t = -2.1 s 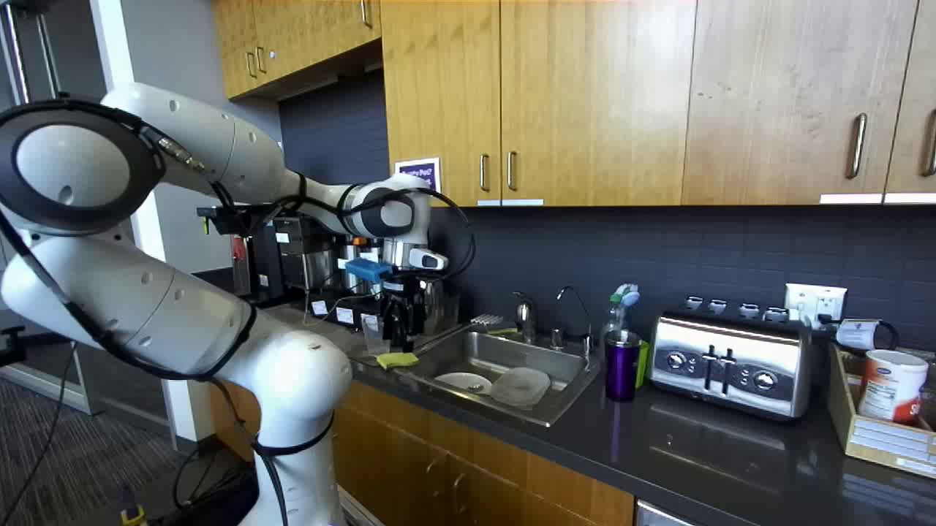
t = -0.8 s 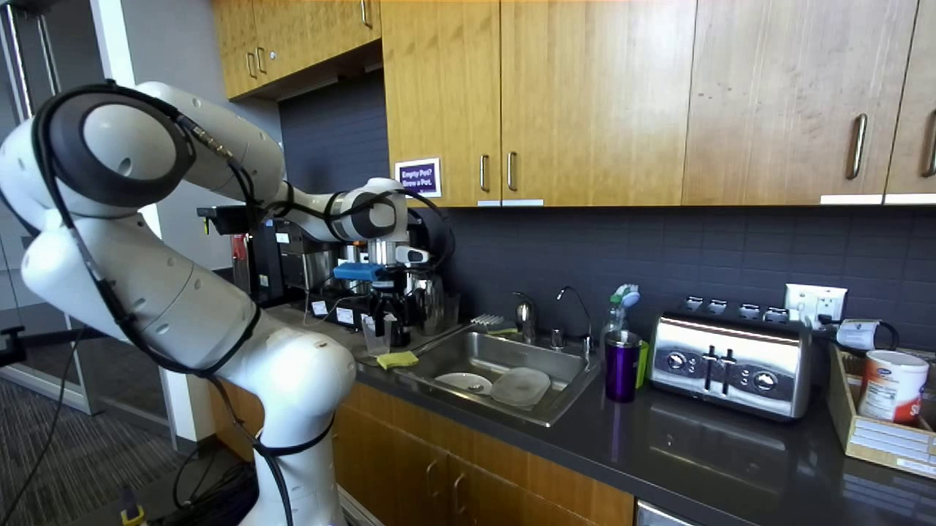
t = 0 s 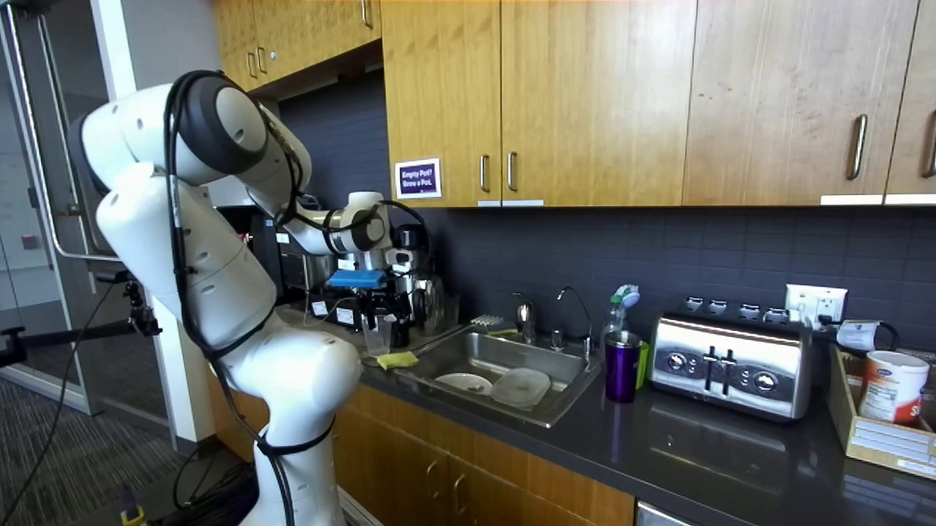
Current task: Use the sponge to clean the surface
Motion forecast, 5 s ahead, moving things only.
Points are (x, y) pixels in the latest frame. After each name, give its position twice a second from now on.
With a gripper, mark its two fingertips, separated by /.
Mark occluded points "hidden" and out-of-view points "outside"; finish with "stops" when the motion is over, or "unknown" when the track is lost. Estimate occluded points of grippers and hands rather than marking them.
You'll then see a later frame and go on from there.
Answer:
gripper: (402, 331)/(375, 328) (408, 325)/(381, 321) (413, 329)/(387, 324) (411, 344)/(385, 338) (406, 353)/(380, 347) (402, 363)/(377, 356) (403, 363)/(378, 357) (407, 363)/(382, 358) (405, 365)/(385, 362) (393, 362)/(386, 361) (390, 363)/(387, 362)

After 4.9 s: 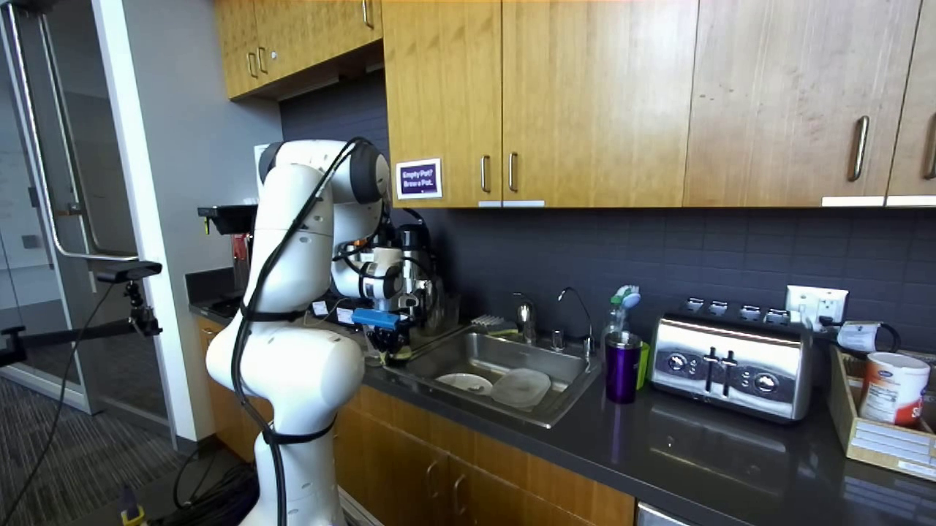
yellow sponge: (395, 355) (398, 361) (403, 367) (408, 373) (426, 378) (448, 383) (469, 389) (497, 398) (521, 408) (533, 415) (537, 418)
gripper: (390, 362)/(387, 361) (392, 368)/(389, 367) (385, 376)/(382, 374) (393, 380)/(390, 379) (417, 385)/(414, 383) (438, 390)/(435, 389) (457, 398)/(454, 396) (485, 409)/(482, 407) (507, 418)/(504, 416) (517, 422)/(515, 419) (517, 422)/(516, 419)

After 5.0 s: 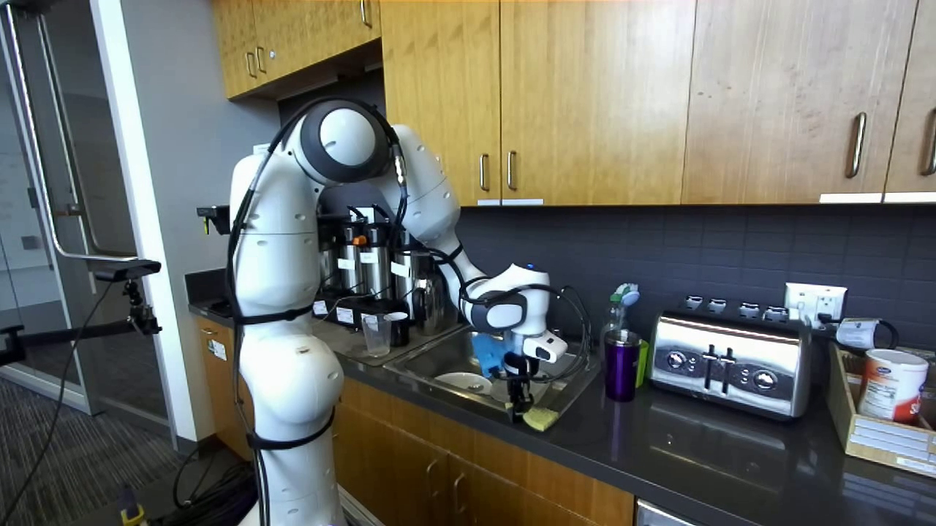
yellow sponge: (537, 418) (538, 421) (551, 419) (565, 417) (579, 413) stops
gripper: (517, 422)/(516, 419) (518, 422)/(518, 419) (520, 422)/(521, 419) (530, 422)/(531, 418) (560, 412)/(560, 409) stops

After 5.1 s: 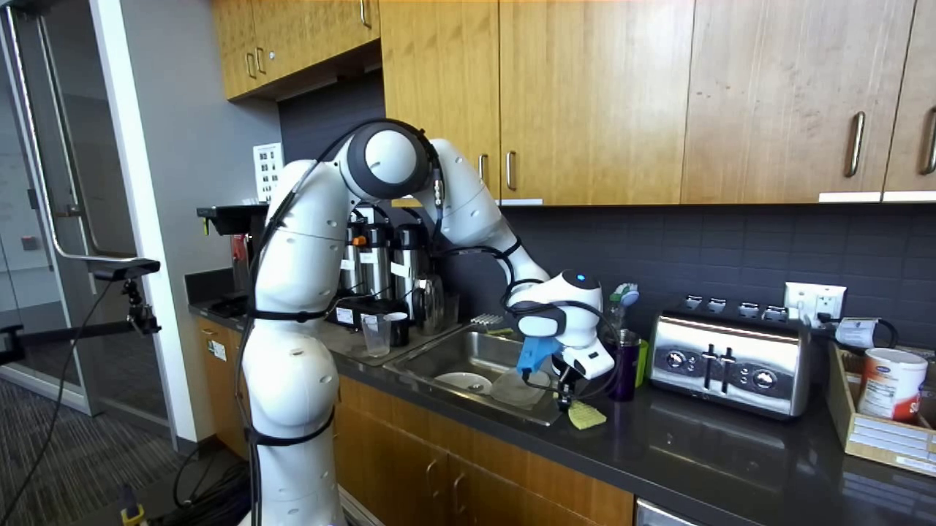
yellow sponge: (584, 415) (584, 415) (591, 414) (613, 422) (614, 424) (593, 415) (574, 406) (554, 400) stops
gripper: (564, 411)/(564, 407) (564, 411)/(564, 407) (570, 408)/(570, 405) (591, 415)/(592, 412) (595, 421)/(596, 417) (567, 410)/(567, 406) (560, 406)/(559, 402) (528, 406)/(527, 402) stops

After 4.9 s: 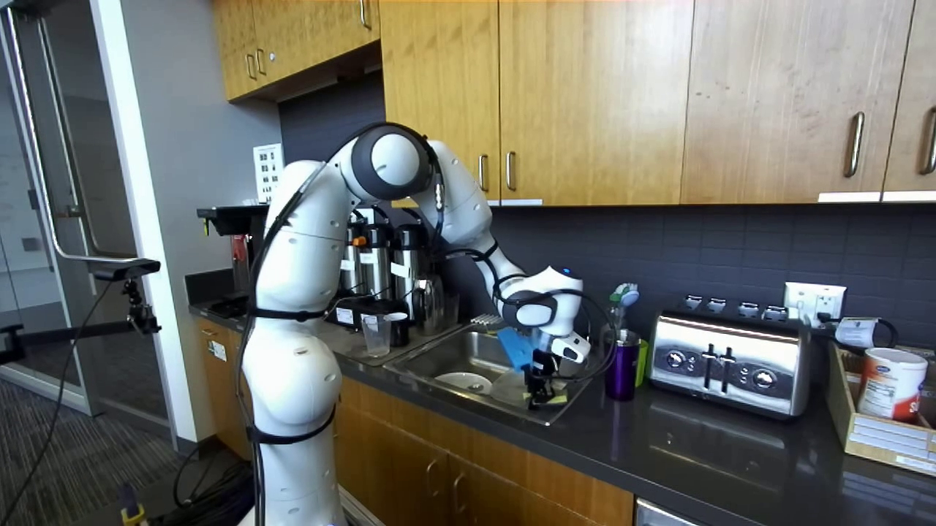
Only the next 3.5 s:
yellow sponge: (548, 399) (557, 403) (560, 406) (564, 410) stops
gripper: (532, 410)/(531, 407) (541, 410)/(539, 407) (551, 416)/(549, 412) (553, 420)/(546, 405) (551, 429)/(540, 402) (532, 435)/(520, 409) (503, 427)/(487, 403) (486, 400)/(465, 383)

